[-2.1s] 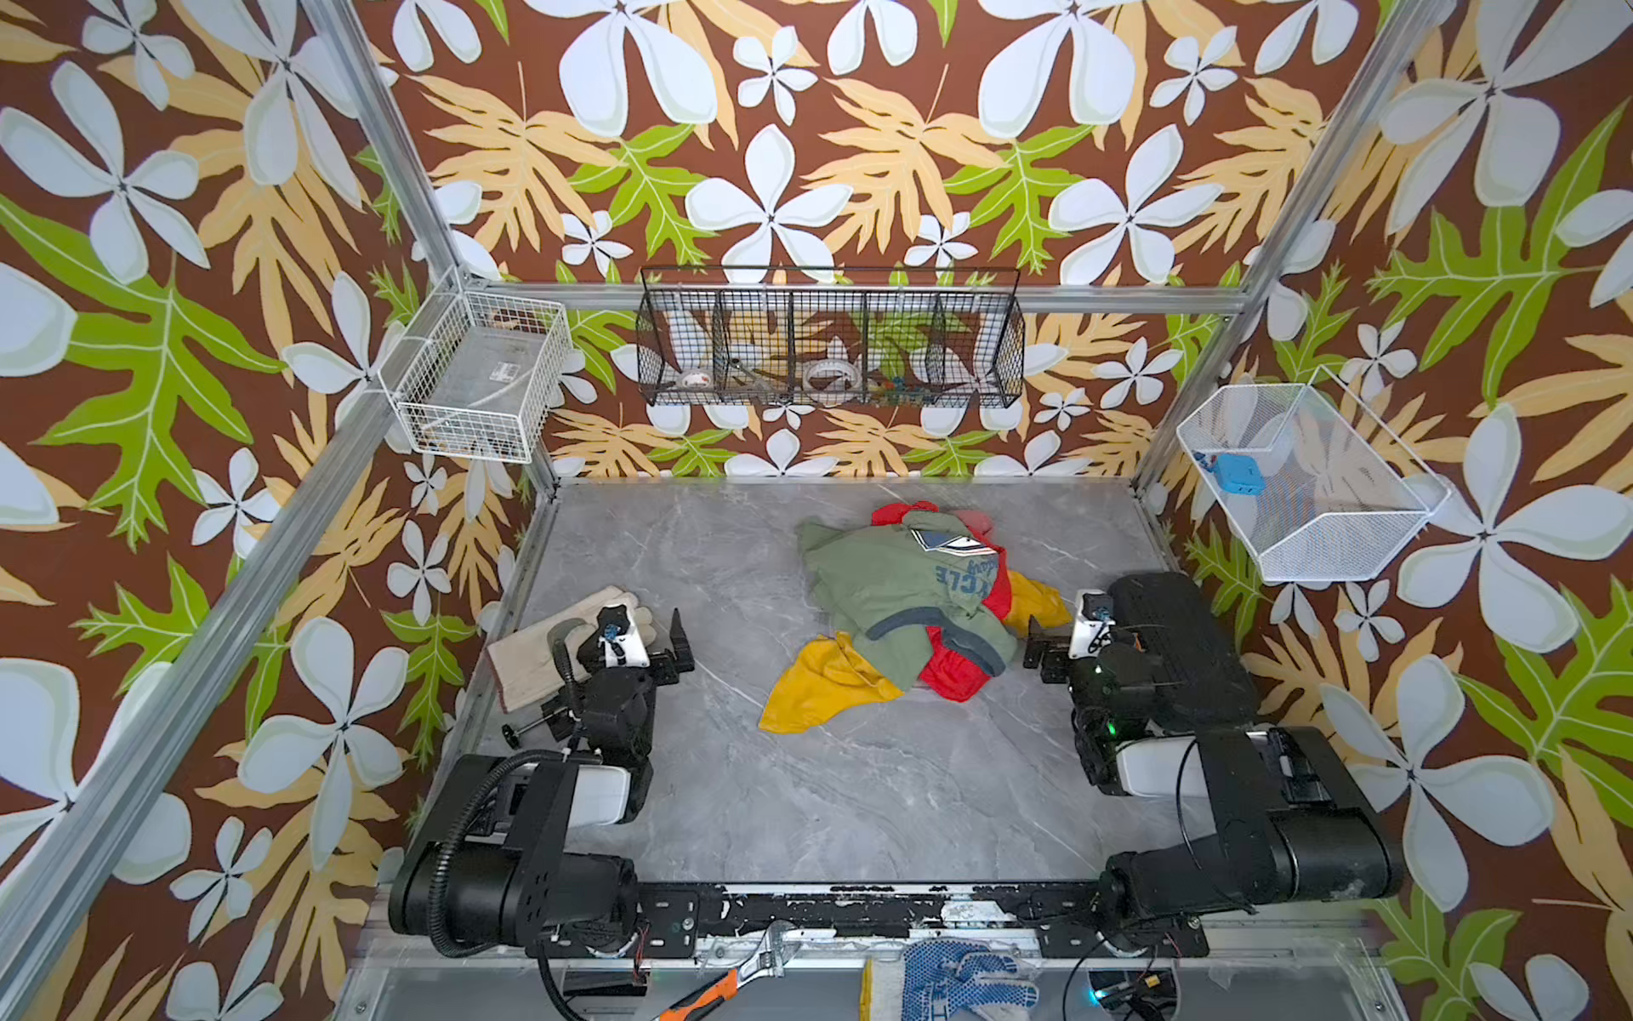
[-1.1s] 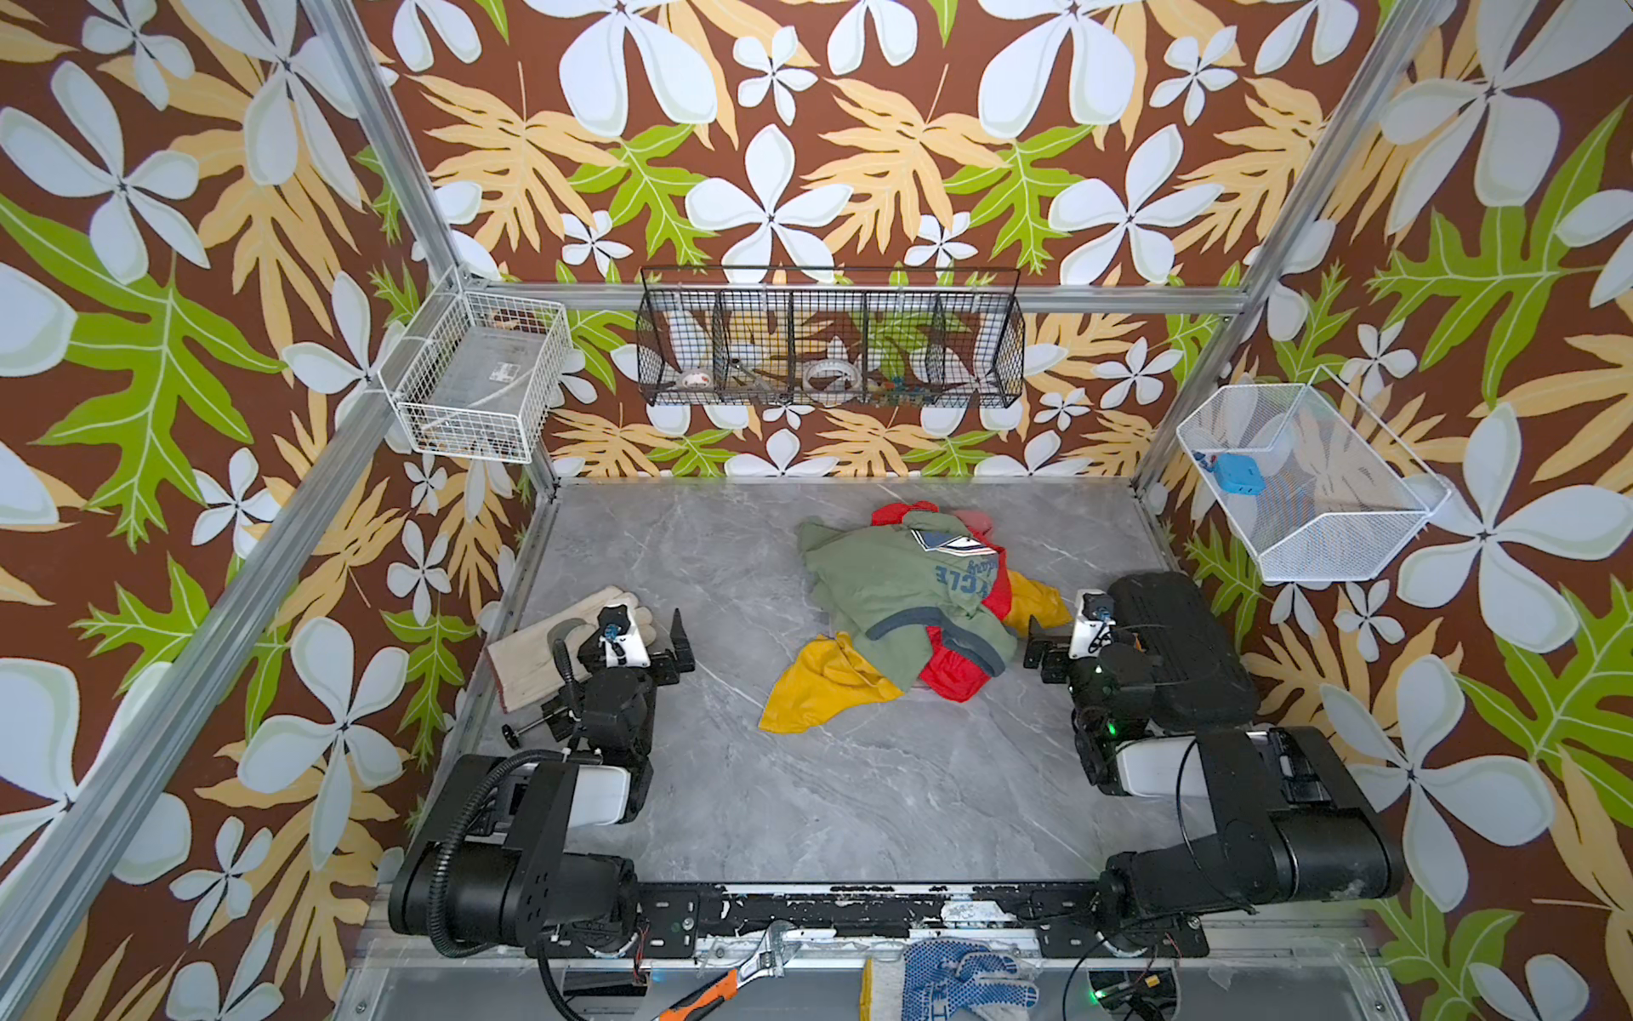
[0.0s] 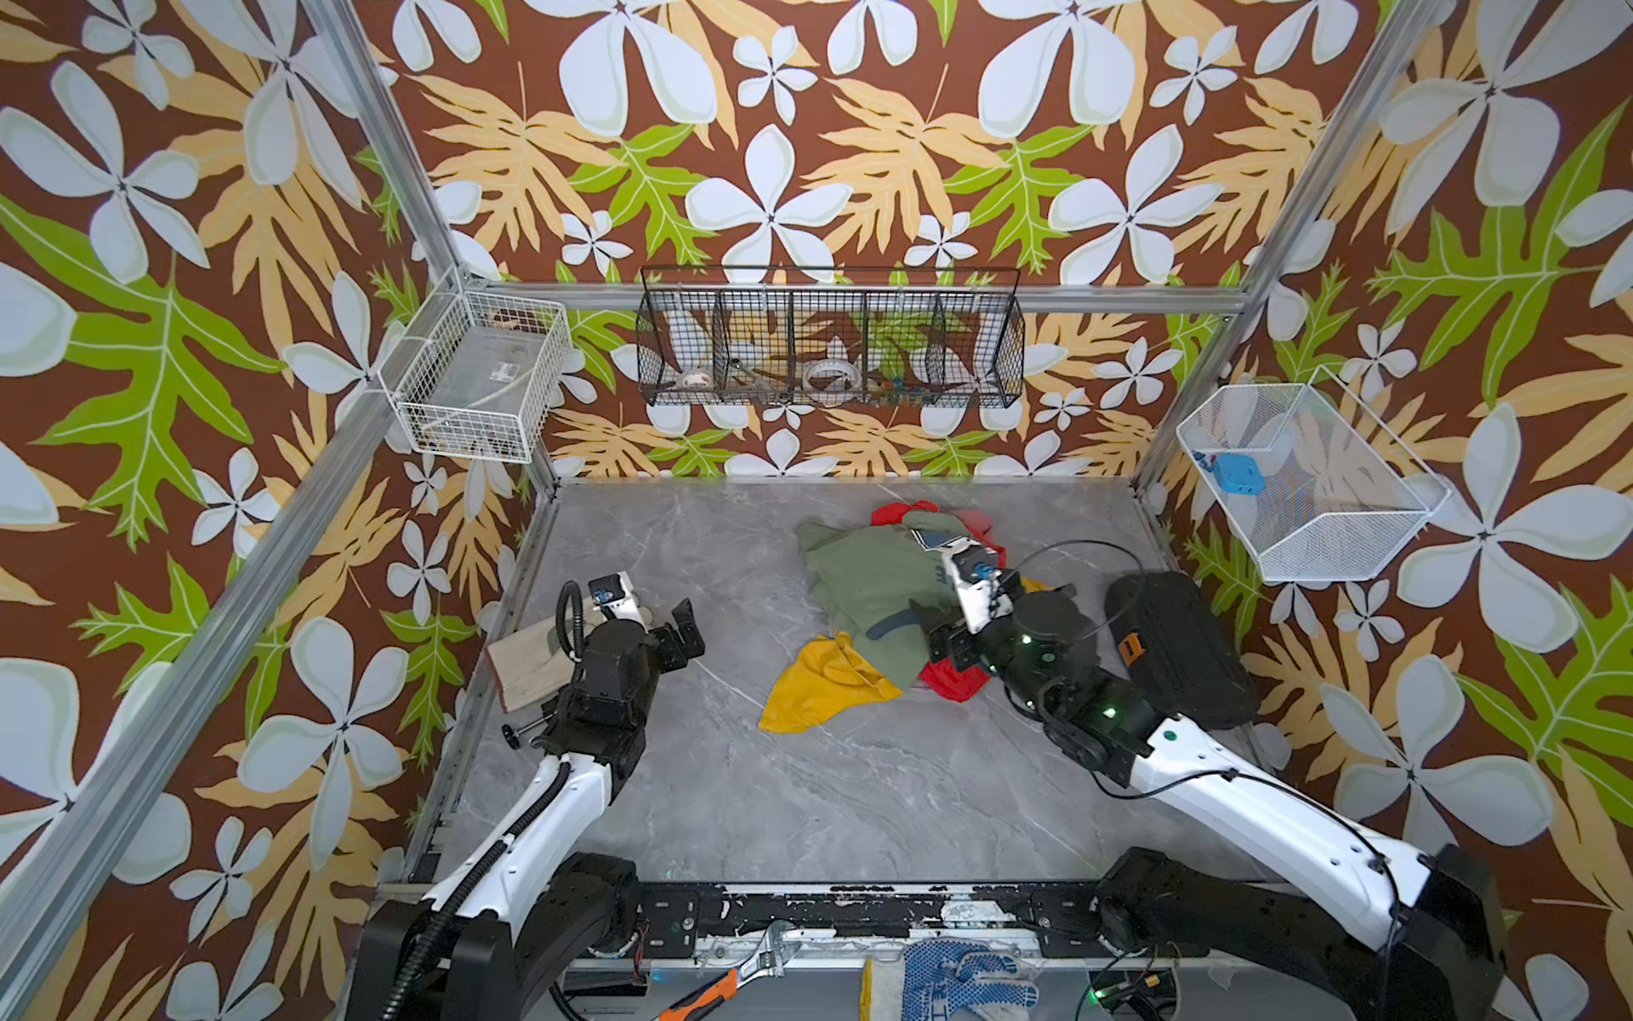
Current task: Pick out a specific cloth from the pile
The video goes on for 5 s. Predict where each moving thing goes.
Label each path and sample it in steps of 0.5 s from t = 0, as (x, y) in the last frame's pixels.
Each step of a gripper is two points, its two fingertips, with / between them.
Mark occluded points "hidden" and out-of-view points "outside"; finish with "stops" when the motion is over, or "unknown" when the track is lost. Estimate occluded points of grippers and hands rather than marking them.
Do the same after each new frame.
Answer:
yellow cloth: (888, 648) (888, 648) (888, 648) (891, 646) (907, 631) (912, 615) (908, 613) (905, 613) (902, 611) stops
robot's left gripper: (625, 622)/(687, 604) (611, 638)/(674, 616) (601, 651)/(664, 626) (601, 655)/(664, 629) (609, 652)/(672, 628) (689, 649)/(748, 647) (796, 631)/(852, 648) (835, 603)/(878, 612) (860, 603)/(864, 604) (848, 597)/(852, 597) (868, 590)/(872, 590)
robot's right gripper: (910, 602)/(966, 569) (806, 707)/(826, 655) (788, 730)/(798, 681) (808, 706)/(812, 691) (814, 654)/(815, 652) (834, 587)/(835, 585) (840, 589)/(842, 588) (851, 586)/(852, 585) (864, 590)/(893, 578) (900, 607)/(934, 600) (914, 605)/(946, 600)

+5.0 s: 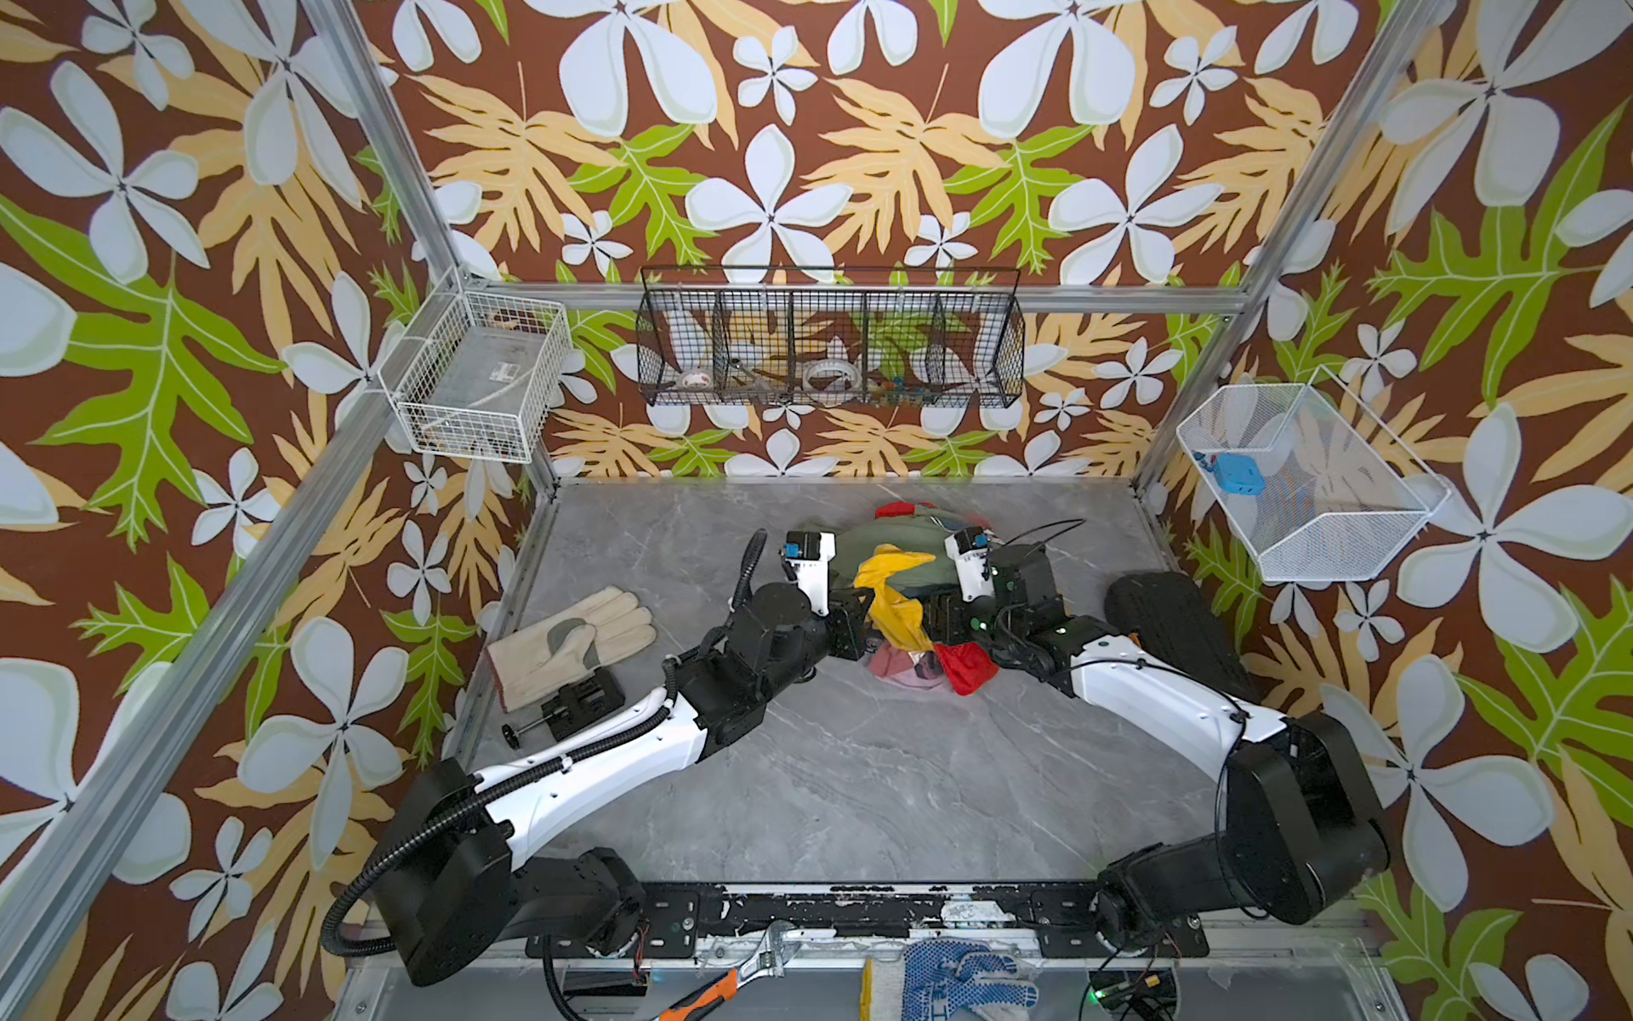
yellow cloth: (901, 600) (898, 585) (888, 576) (887, 556) (878, 536) (862, 518) (838, 513) (816, 497) (737, 495) (679, 511) (641, 549)
green printed shirt: (906, 574) (911, 571) (917, 568) (921, 566) (920, 563) (915, 559) (907, 557) (898, 560) (873, 565) (846, 572) (865, 573)
red cloth: (954, 610) (959, 613) (959, 617) (959, 623) (952, 629) (936, 638) (916, 642) (896, 648) (861, 650) (823, 652) (834, 642)
pink cloth: (903, 653) (902, 653) (887, 647) (863, 637) (845, 633) (815, 630) (803, 628) (798, 625) (791, 625) hidden hidden
robot's left gripper: (868, 590)/(872, 590) (866, 574)/(870, 575) (850, 540)/(855, 541) (856, 499)/(861, 500) (855, 456)/(861, 457) (853, 430)/(859, 431) (803, 399)/(809, 399) (795, 370)/(802, 371) (708, 349)/(716, 349) (587, 349)/(596, 348) (535, 380)/(544, 378)
robot's right gripper: (914, 605)/(946, 600) (933, 604)/(967, 599) (941, 599)/(975, 596) (950, 605)/(985, 602) (953, 607)/(989, 604) (953, 615)/(988, 612) (931, 598)/(968, 592) (900, 600)/(937, 591) (867, 584)/(904, 575) (804, 590)/(843, 576) (812, 596)/(850, 581)

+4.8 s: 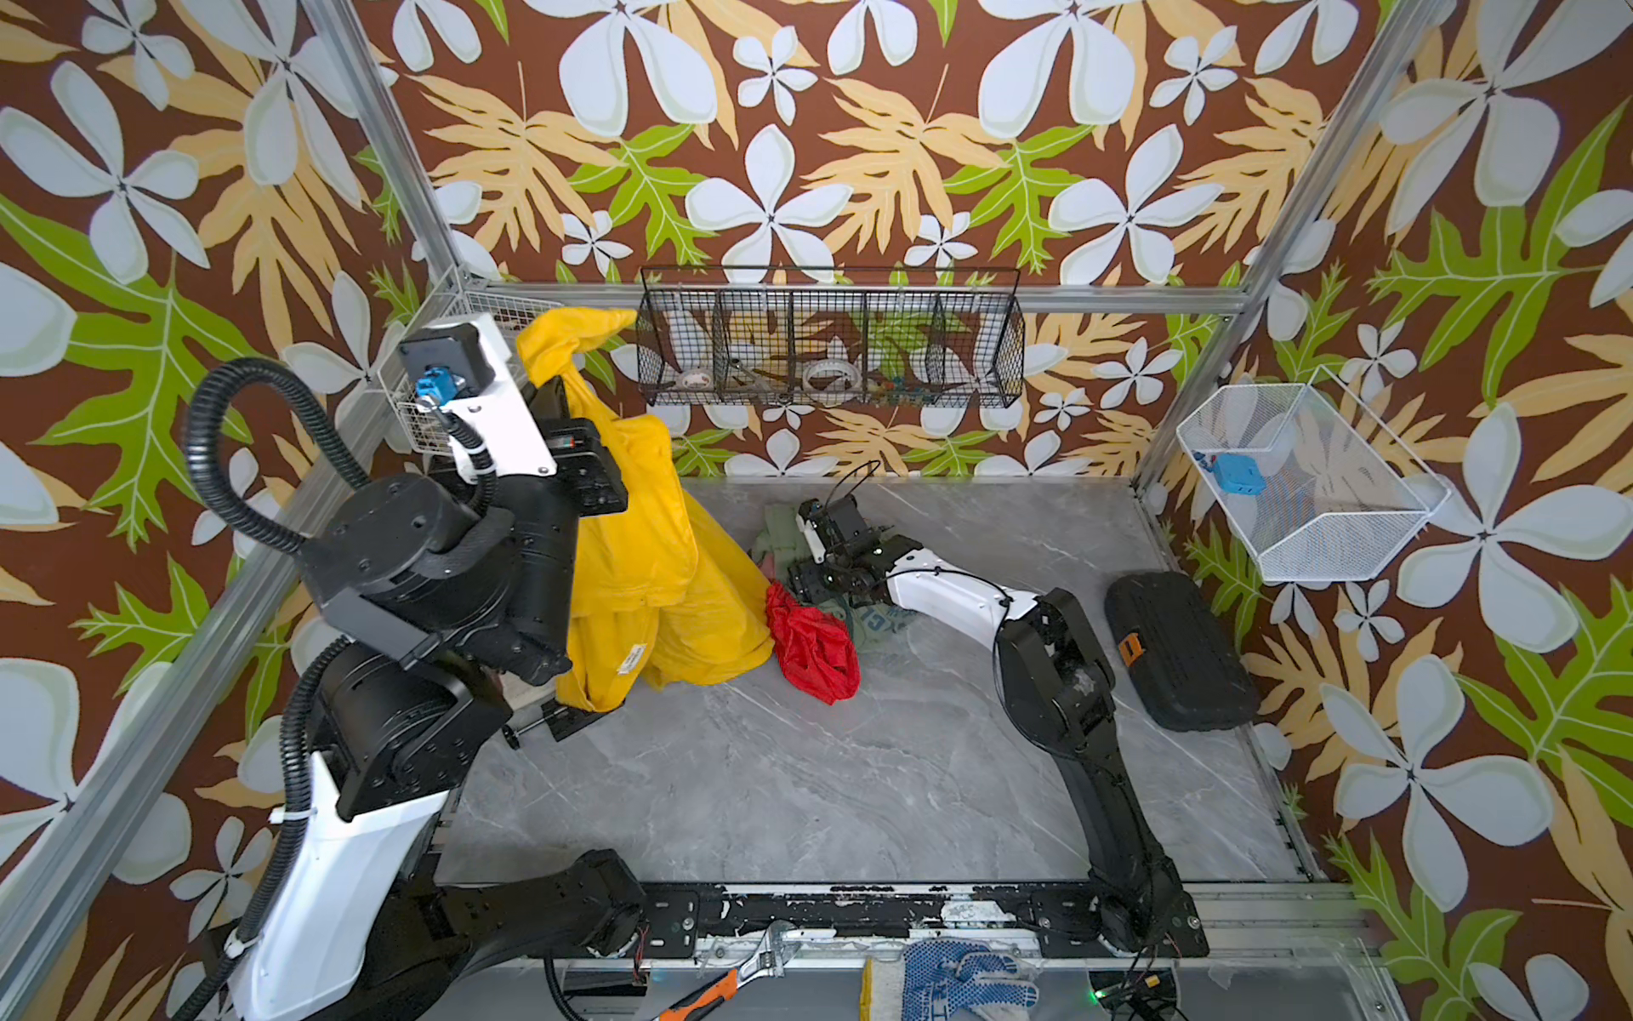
yellow cloth: (643, 541) (638, 564) (663, 524) (768, 537) (745, 581) (756, 611) (767, 633) (770, 642) (768, 645) (768, 646) (764, 666)
green printed shirt: (840, 572) (916, 574) (981, 579) (999, 582) stops
red cloth: (811, 643) (880, 641) (941, 636) (956, 645) stops
pink cloth: hidden (827, 592) (896, 585) (915, 585) stops
robot's left gripper: (554, 379)/(563, 378) (555, 354)/(564, 353) (639, 337)/(647, 337) (708, 374)/(715, 374) (691, 434)/(697, 434) (748, 502)/(753, 502) (766, 576)/(770, 575) (759, 627)/(762, 625) (750, 669)/(763, 666) (708, 676)/(770, 664) (723, 631)/(790, 636)
robot's right gripper: (796, 588)/(835, 572) (889, 598)/(929, 590) (959, 593)/(1001, 593) (985, 596)/(1036, 595) (979, 580)/(1041, 577) (972, 558)/(1036, 555) (973, 557)/(1036, 556) (966, 562)/(1028, 560) (968, 574)/(1030, 571) (972, 573)/(1034, 568) (976, 568)/(1039, 561)

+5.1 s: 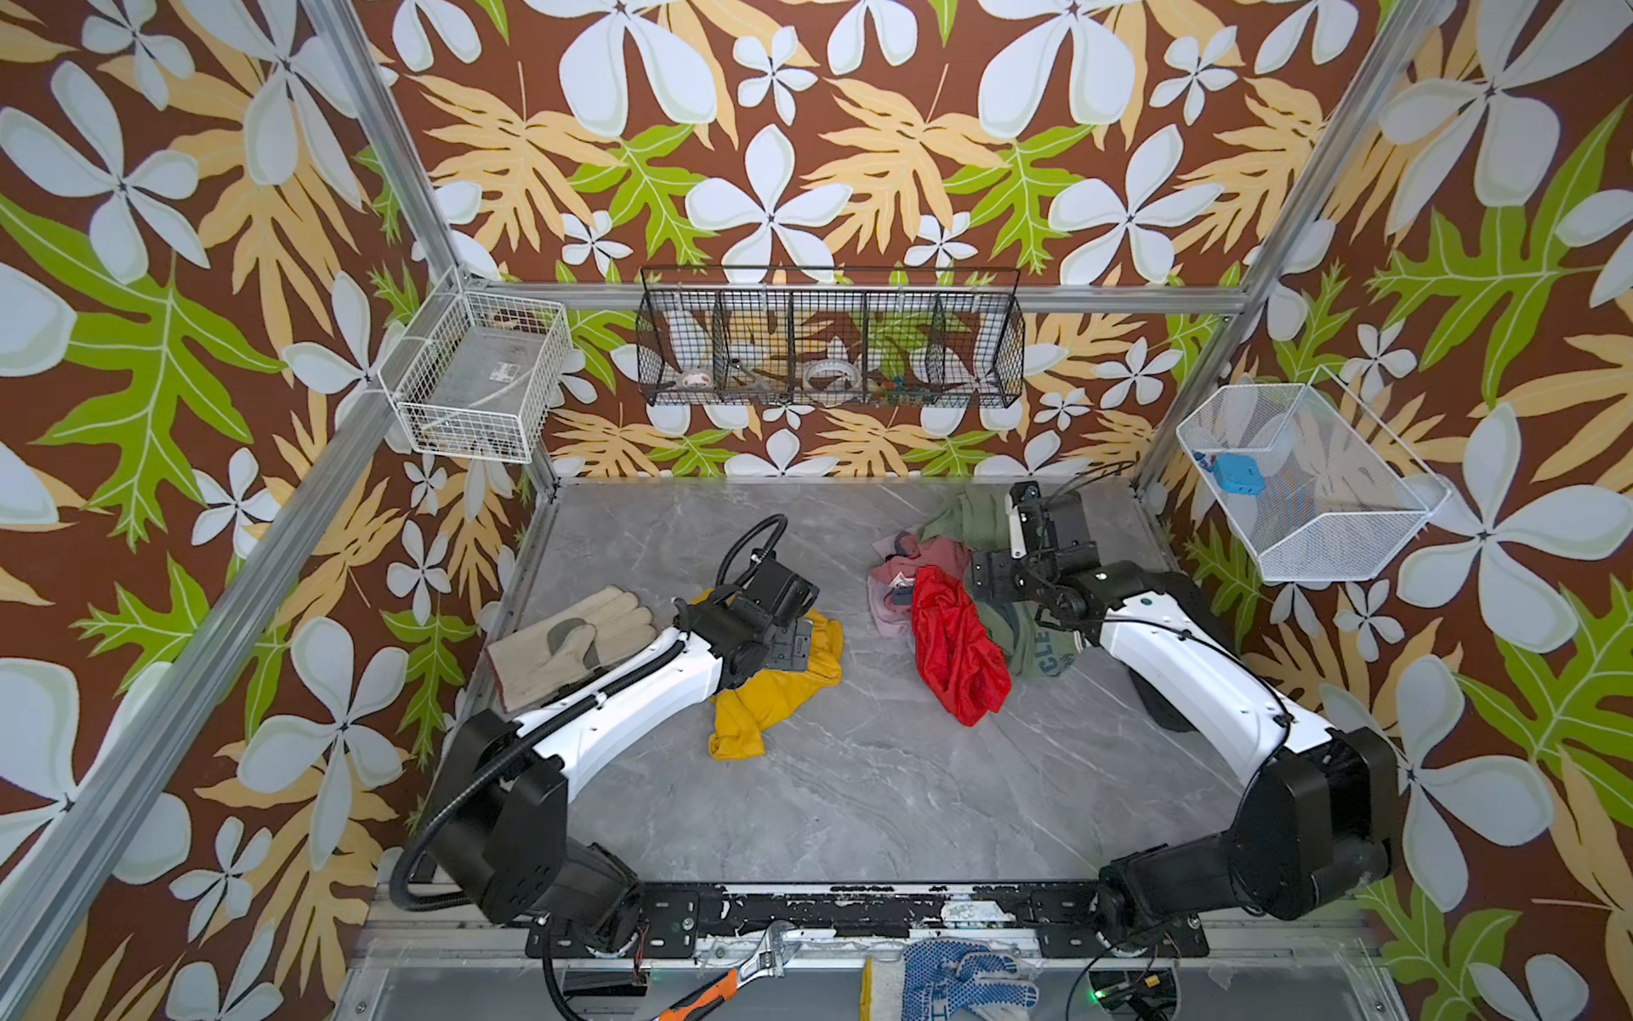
yellow cloth: (763, 669) (768, 671) (763, 664) (748, 597) (737, 579) stops
robot's left gripper: (727, 632)/(793, 640) (747, 655)/(804, 666) (774, 655)/(777, 655) (747, 574)/(756, 575) (744, 557)/(752, 559) (727, 576)/(763, 583) (695, 563)/(757, 565) (659, 594)/(726, 581) (629, 609)/(698, 588) (581, 657)/(651, 634) (589, 645)/(650, 629)
robot's right gripper: (976, 567)/(1040, 560) (982, 570)/(1047, 561) (975, 566)/(1038, 555) (968, 542)/(1030, 530) (968, 532)/(1031, 521) (968, 552)/(1030, 536) (990, 570)/(1055, 552) (1022, 640)/(1090, 635) (1041, 631)/(1106, 635) stops

